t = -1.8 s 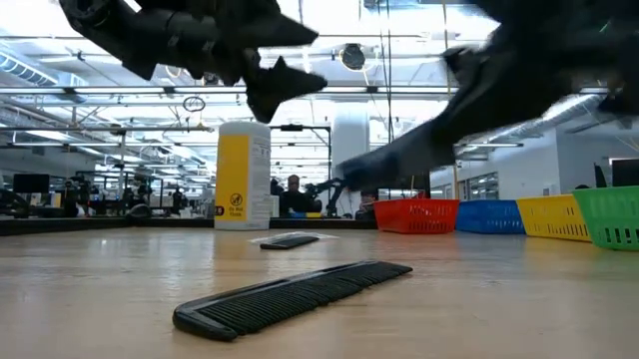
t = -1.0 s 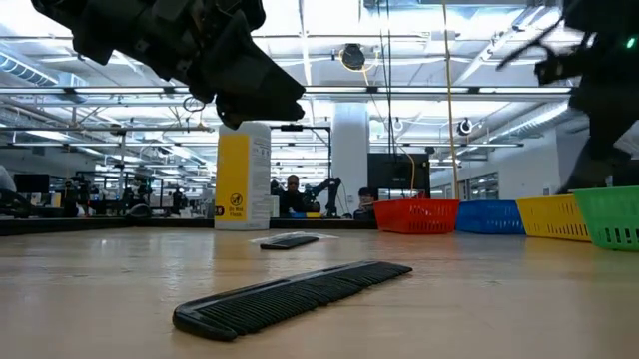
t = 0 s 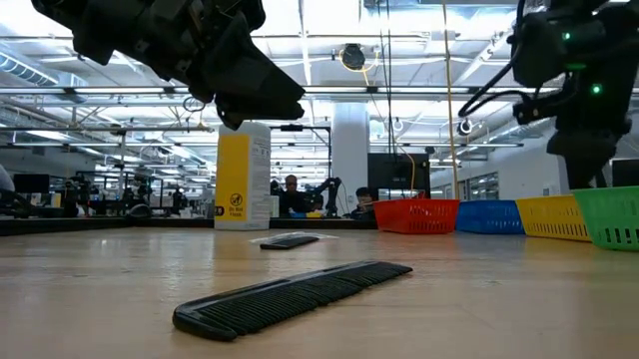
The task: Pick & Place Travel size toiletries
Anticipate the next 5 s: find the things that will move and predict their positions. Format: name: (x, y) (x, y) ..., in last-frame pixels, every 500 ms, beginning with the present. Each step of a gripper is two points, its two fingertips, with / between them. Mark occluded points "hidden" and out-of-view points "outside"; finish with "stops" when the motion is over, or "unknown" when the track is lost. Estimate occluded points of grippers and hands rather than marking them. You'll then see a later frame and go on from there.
comb in clear plastic wrapper: (291, 240) (291, 240) (297, 241) (297, 241) (296, 241) (316, 243) (348, 246) (369, 248) (372, 246) (371, 244) (363, 242)
robot's left gripper: (305, 109)/(303, 93) (307, 140)/(310, 128) (285, 220)/(303, 219) (293, 252)/(303, 262) (295, 237)/(296, 238) (296, 222)/(295, 223) (263, 229)/(249, 231) (411, 145)/(413, 143) (367, 208)/(367, 208) (330, 247)/(330, 247) (367, 221)/(367, 221)
robot's right gripper: (577, 196)/(582, 186) (447, 123)/(449, 131) (418, 159)/(410, 161) (419, 134)/(411, 138) (430, 151)/(422, 154) (431, 154)/(423, 156) (433, 159)/(426, 161) (451, 139)/(442, 143) (419, 220)/(400, 214) (409, 257)/(398, 235) (419, 269)/(407, 250)

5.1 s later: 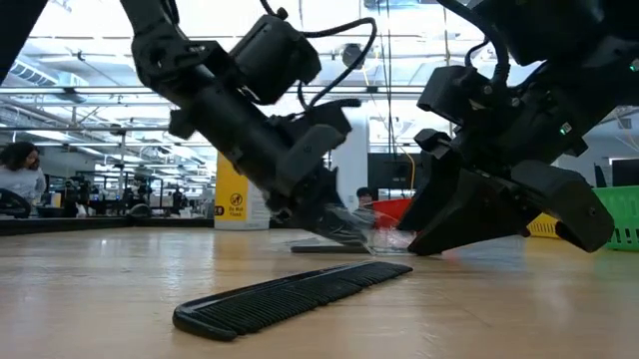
comb in clear plastic wrapper: (361, 241) (357, 236) (374, 230) (472, 188) (613, 150) (628, 176) (629, 175) hidden hidden (613, 182) hidden
robot's left gripper: (363, 243)/(363, 243) (367, 292)/(367, 291) (370, 290)/(370, 290) (342, 216)/(343, 216) (329, 217)/(329, 217) (329, 216)/(329, 216) (328, 215)/(328, 215) (330, 185)/(330, 185) (339, 183)/(339, 183) (387, 117)/(388, 115) (442, 104)/(442, 104)
robot's right gripper: (415, 267)/(403, 248) (403, 255)/(393, 235) (402, 263)/(394, 250) (509, 182)/(508, 182) outside outside (611, 57)/(598, 100) (580, 149)/(569, 162) outside outside outside

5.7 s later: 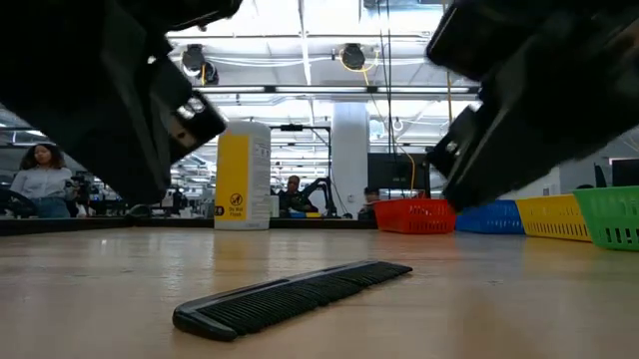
black plastic comb: (293, 297) (293, 297) (293, 297) (318, 281) (360, 253) (380, 243) (389, 243) (391, 243) (381, 244) (366, 243) (364, 243)
robot's left gripper: (162, 193)/(162, 193) (236, 218)/(236, 217) (318, 194)/(318, 194) (404, 221)/(404, 221) (368, 210)/(368, 210) (362, 247)/(362, 247) (384, 195)/(385, 195) (372, 243)/(372, 243) (367, 203)/(367, 203) (373, 246)/(373, 246) (382, 254)/(383, 254)
robot's right gripper: (454, 172)/(441, 184) (341, 244)/(341, 244) (422, 188)/(422, 188) (512, 126)/(512, 127) (434, 221)/(432, 221) (405, 231)/(399, 226) (413, 234)/(404, 234) (386, 253)/(386, 253) (443, 209)/(443, 209) (407, 235)/(405, 236) (407, 255)/(401, 254)

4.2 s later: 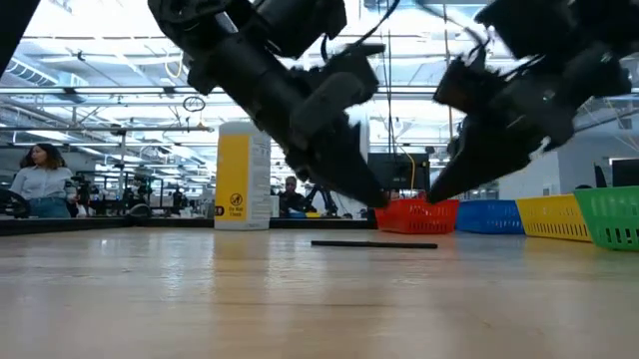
black plastic comb: (373, 244) (364, 243) (367, 244) (377, 244) (377, 244) (377, 244) (384, 244) (404, 246) (416, 247) (413, 247) (397, 247)
robot's left gripper: (385, 203)/(385, 203) (377, 259)/(377, 259) (386, 214)/(386, 214) (387, 233)/(387, 233) (388, 261)/(388, 261) (386, 281)/(386, 281) (385, 282)/(385, 282) (386, 281)/(386, 281) (383, 232)/(383, 232) (380, 245)/(380, 245) (396, 195)/(396, 195)
robot's right gripper: (425, 199)/(423, 200) (398, 247)/(395, 250) (423, 253)/(413, 251) (424, 244)/(408, 232) (416, 260)/(404, 239) (413, 253)/(404, 233) (402, 231)/(397, 213) (412, 241)/(404, 226) (404, 234)/(409, 231) (430, 249)/(420, 246) (413, 223)/(404, 222)

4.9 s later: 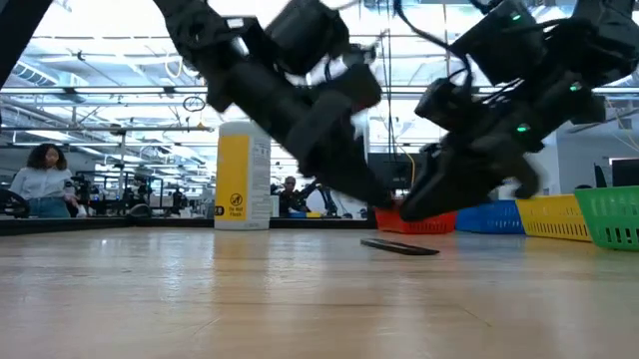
black plastic comb: (399, 246) (386, 249) (373, 252) (370, 255) (382, 257) (394, 258) (392, 259) (373, 254) (373, 254) (372, 248) (373, 248)
robot's left gripper: (395, 211)/(396, 211) (380, 238)/(380, 238) (347, 233)/(347, 233) (361, 225)/(361, 225) (316, 262)/(316, 262) (344, 235)/(344, 235) (382, 242)/(382, 242) (361, 205)/(361, 205) (362, 269)/(362, 269) (361, 278)/(361, 278) (360, 279)/(361, 279)
robot's right gripper: (396, 218)/(392, 214) (405, 240)/(397, 240) (437, 220)/(430, 219) (410, 176)/(389, 187) (394, 248)/(385, 245) (435, 225)/(408, 212) (400, 239)/(379, 226) (401, 213)/(380, 195) (397, 256)/(370, 221) (391, 249)/(371, 216) (390, 240)/(372, 209)

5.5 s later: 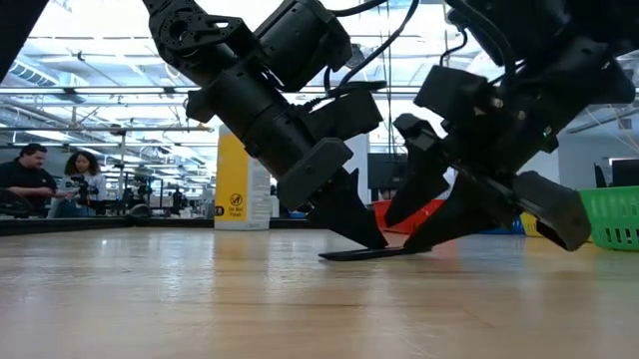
black plastic comb: (375, 253) (424, 250) (424, 250) (413, 250) (402, 249) (397, 248) (393, 246) (391, 245) (390, 244) (387, 242) (386, 241)
robot's left gripper: (360, 279)/(360, 279) (360, 264)/(360, 265) (358, 248)/(358, 248) (367, 242)/(367, 242) (382, 222)/(382, 222) (377, 243)/(377, 243) (375, 237)/(375, 237) (377, 233)/(377, 233) (374, 265)/(374, 265) (368, 279)/(368, 279) (368, 280)/(368, 280)
robot's right gripper: (393, 245)/(378, 224) (385, 240)/(375, 223) (448, 242)/(432, 227) (404, 256)/(388, 241) (413, 246)/(395, 224) (407, 258)/(389, 237) (399, 254)/(385, 236) (396, 240)/(384, 224) (393, 253)/(381, 235) (392, 242)/(382, 221) (389, 235)/(381, 215)

